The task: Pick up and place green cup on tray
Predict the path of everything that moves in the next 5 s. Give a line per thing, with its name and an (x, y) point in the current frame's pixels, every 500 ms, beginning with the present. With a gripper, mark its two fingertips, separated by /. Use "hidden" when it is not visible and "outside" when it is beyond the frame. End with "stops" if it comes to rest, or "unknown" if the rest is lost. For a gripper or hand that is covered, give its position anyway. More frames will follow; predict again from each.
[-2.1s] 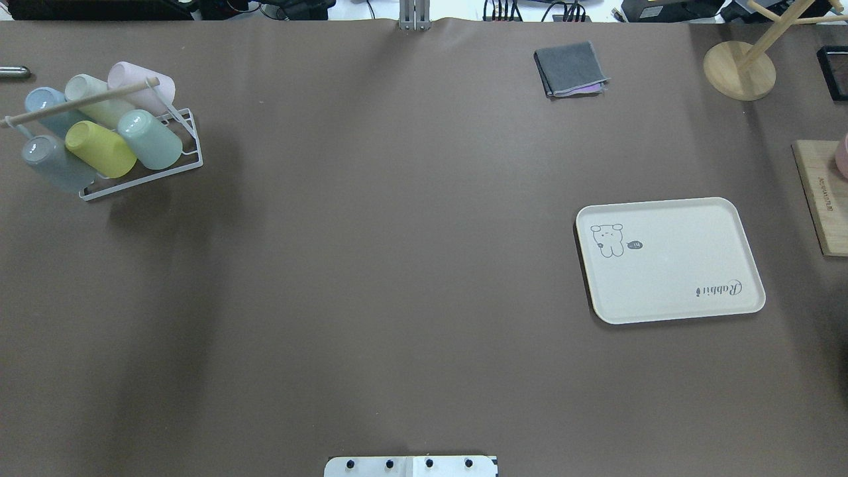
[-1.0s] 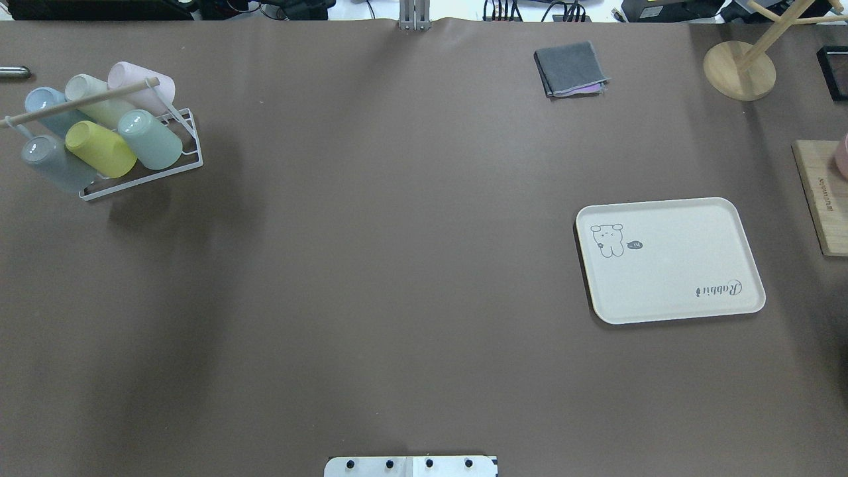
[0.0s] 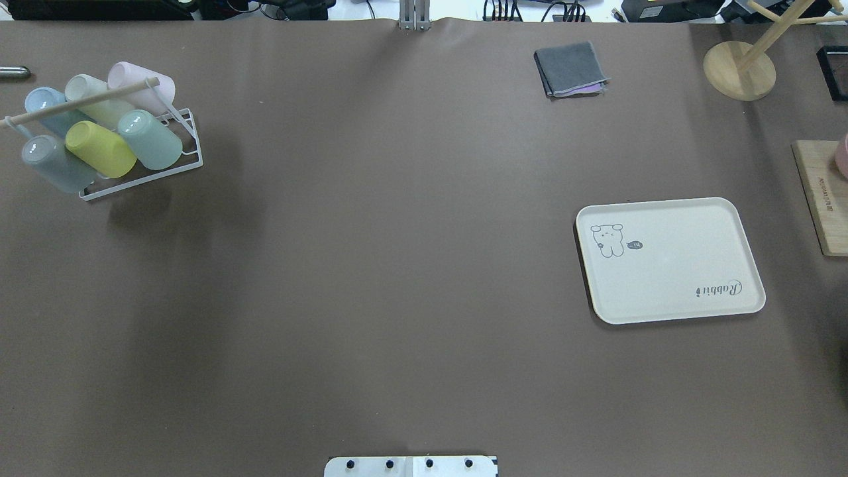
robot's left gripper: outside outside outside (10, 69)/(60, 120) (58, 78)/(92, 139) (74, 46)/(79, 110) (126, 59)/(97, 109) (154, 91)/(106, 125) (153, 114)/(103, 143) (160, 121)/(111, 147) (179, 126)/(130, 146)
robot's right gripper: outside outside outside outside (802, 206)/outside (772, 198)/(821, 198) (757, 195)/(804, 199) (737, 208)/(782, 215) (716, 223)/(759, 233) (709, 236)/(753, 246) (720, 249)/(758, 258)

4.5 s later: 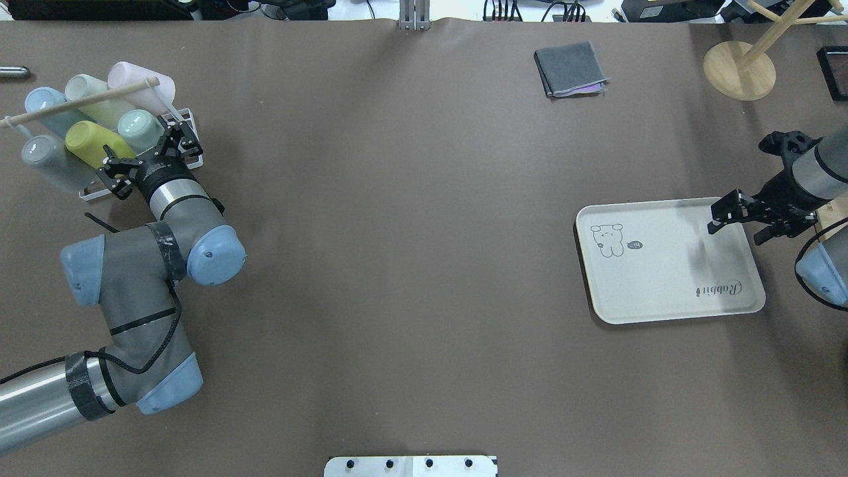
green cup: (150, 139) (149, 138) (149, 137) (148, 136) (148, 136) (147, 134) (147, 134) (146, 130) (144, 126) (139, 122) (129, 116)
white rabbit tray: (669, 260) (664, 252) (659, 244) (643, 235) (567, 220) (477, 232) (418, 241) (404, 248) (404, 255) (405, 259) (407, 261)
robot's left gripper: (162, 121)/(113, 146) (180, 127)/(131, 147) (180, 127)/(132, 147) (179, 128)/(132, 148) (179, 129)/(132, 148) (173, 129)/(136, 144) (173, 128)/(136, 143) (172, 125)/(138, 138) (169, 120)/(135, 133) (160, 119)/(126, 133) (156, 114)/(120, 127)
robot's right gripper: (711, 237)/(754, 247) (721, 250)/(758, 259) (735, 261)/(743, 263) (730, 255)/(733, 255) (664, 228)/(666, 228) (556, 232)/(558, 232) (496, 239)/(498, 239) (479, 249)/(481, 249) (483, 255)/(486, 255) (483, 256)/(495, 256) (511, 212)/(549, 217)

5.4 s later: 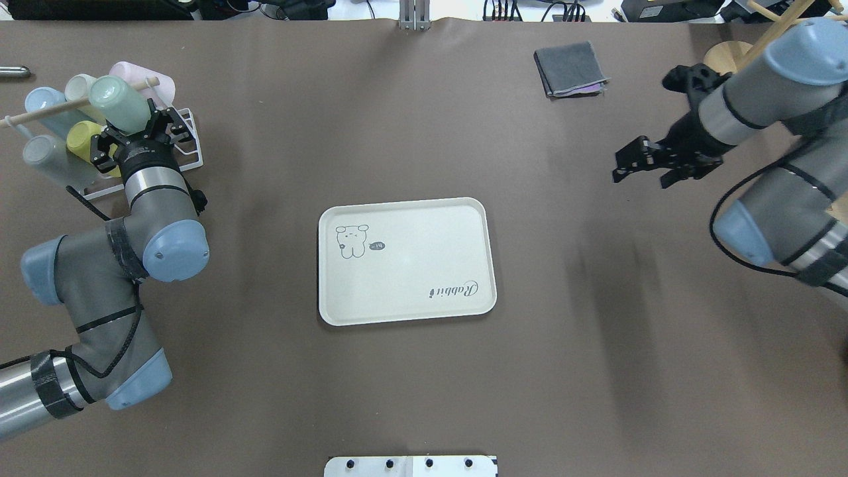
green cup: (121, 106) (125, 93) (129, 80) (174, 85) (220, 91) (265, 96) (308, 121) (351, 165) (381, 194) (396, 202) (407, 203)
robot's left gripper: (150, 103)/(112, 116) (146, 88)/(109, 101) (164, 74)/(128, 89) (196, 62)/(167, 81) (235, 74)/(215, 96) (294, 84)/(281, 110) (337, 106)/(333, 138) (359, 151)/(369, 186) (382, 179)/(400, 210) (413, 184)/(436, 209) (415, 181)/(436, 209)
robot's right gripper: (611, 182)/(654, 187) (820, 192)/outside outside outside outside outside outside outside stops

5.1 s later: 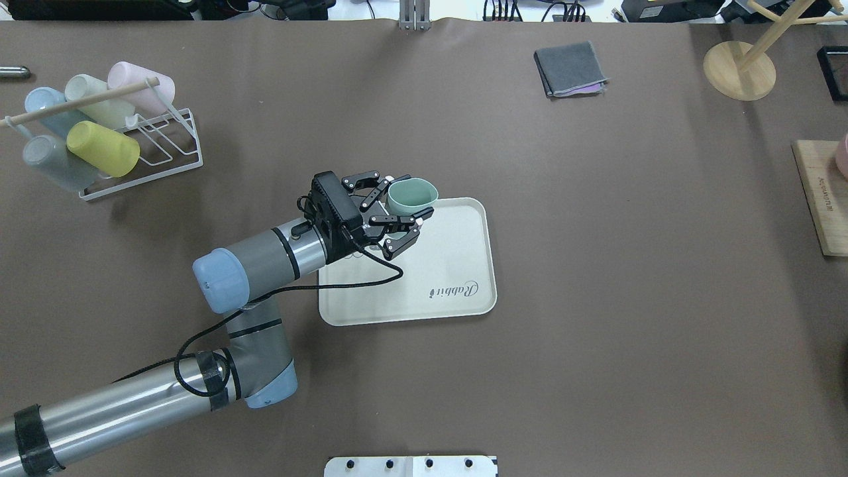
green cup: (409, 203) (406, 218) (411, 232) (411, 234) (410, 236) (399, 241) (388, 247) stops
robot's left gripper: (412, 182)/(432, 211) (410, 200)/(428, 229) (414, 213)/(431, 242) (416, 215)/(431, 245) (414, 218)/(430, 249) (397, 216)/(418, 260) (389, 218)/(410, 262) (392, 214)/(415, 260) (394, 201)/(418, 248) (360, 161)/(387, 205) (282, 94)/(307, 142)

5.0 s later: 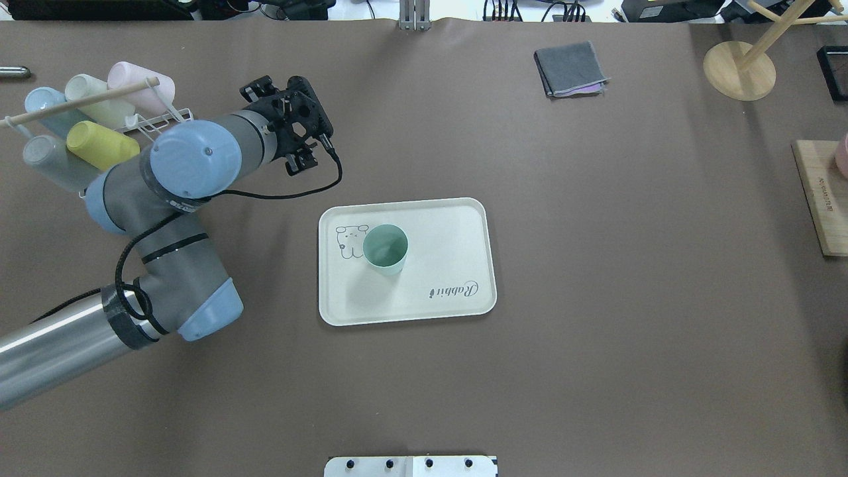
robot's left gripper: (286, 98)/(312, 145) (184, 38)/(215, 92) outside/(127, 52) outside/(0, 62) outside outside outside outside outside stops

